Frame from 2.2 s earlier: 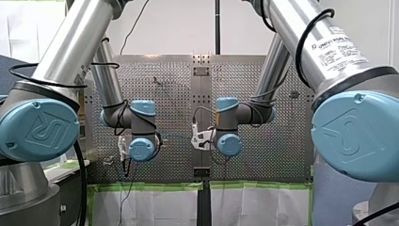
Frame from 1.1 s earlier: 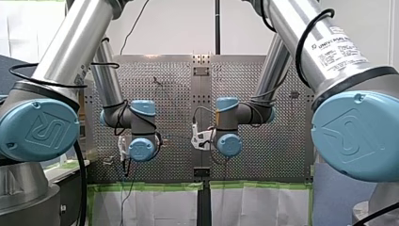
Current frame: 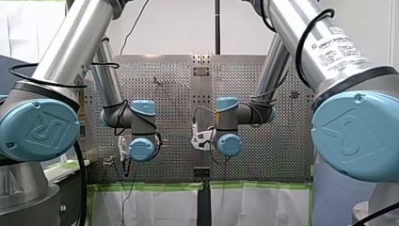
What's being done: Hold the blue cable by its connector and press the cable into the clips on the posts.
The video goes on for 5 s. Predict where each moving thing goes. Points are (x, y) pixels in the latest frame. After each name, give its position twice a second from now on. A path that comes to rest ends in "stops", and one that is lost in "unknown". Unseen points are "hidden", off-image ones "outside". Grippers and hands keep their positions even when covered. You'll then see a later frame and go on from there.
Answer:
robot's left gripper: (157, 138) (157, 138) (157, 138) (157, 138) (157, 138) (157, 138) (157, 138) (157, 138) (150, 149) (148, 159) (147, 154)
robot's right gripper: (213, 134) (213, 134) (213, 134) (213, 134) (213, 134) (213, 134) (213, 134) (213, 134) (216, 143) (221, 158) (218, 148)

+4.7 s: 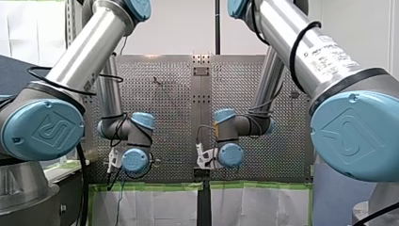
blue cable: (138, 179) (136, 171) (134, 164) (132, 159) (131, 156) (130, 153) (129, 150) (129, 148) stops
robot's left gripper: (148, 159) (147, 150) (148, 134) (145, 115) (146, 103) (146, 92) (140, 82) (138, 77) (135, 81) (137, 78) (138, 78)
robot's right gripper: (221, 157) (217, 141) (211, 114) (206, 91) (200, 92) (194, 86) (192, 82) (190, 76) (188, 76) (188, 76) (192, 76)

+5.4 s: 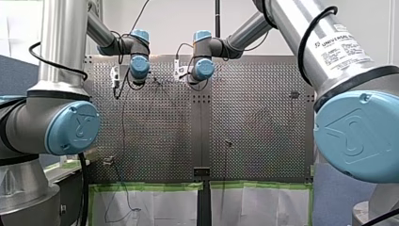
robot's left gripper: (140, 80) (143, 80) (143, 82) (142, 84) (142, 86) (141, 80) (143, 81) (146, 78) (150, 77) (151, 76) (156, 75)

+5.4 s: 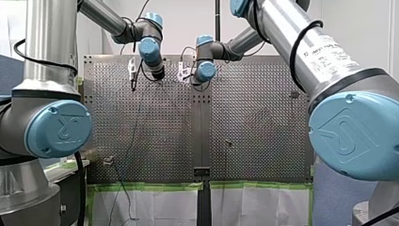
robot's left gripper: (161, 74) (164, 77) (167, 80) stops

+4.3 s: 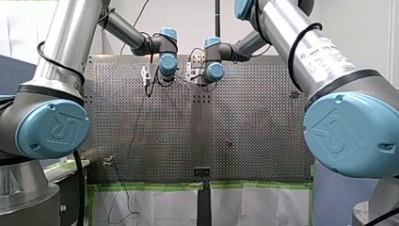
blue cable: (135, 145) (135, 145) (135, 145) (136, 145) (136, 144) (137, 142) (139, 139) (140, 136) (142, 135) (143, 135) (145, 135)
robot's left gripper: (169, 77) (167, 77) (168, 77) (169, 77) (173, 78) (178, 90) (179, 99) (181, 111) (186, 117) (192, 127) (198, 137)
robot's right gripper: (200, 82) (201, 82) (201, 82) (201, 82) (204, 88) (211, 102) (218, 112) (221, 121) (224, 129) (230, 138) (238, 146)

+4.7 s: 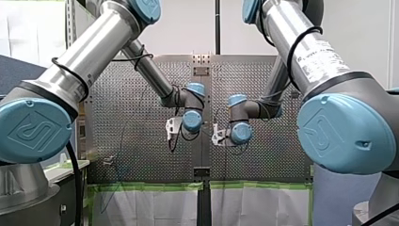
blue cable: (144, 135) (146, 135) (149, 134) (151, 133) (154, 133) stops
robot's left gripper: (195, 128) (200, 138) (203, 134) (204, 136) (206, 144) (210, 141) (214, 144) (215, 145) (220, 148) (218, 146) (219, 143)
robot's right gripper: (233, 141) (241, 149) (245, 151) (253, 151) (258, 148) (257, 146) (254, 147) (254, 144) (255, 143) (260, 143) (262, 142)

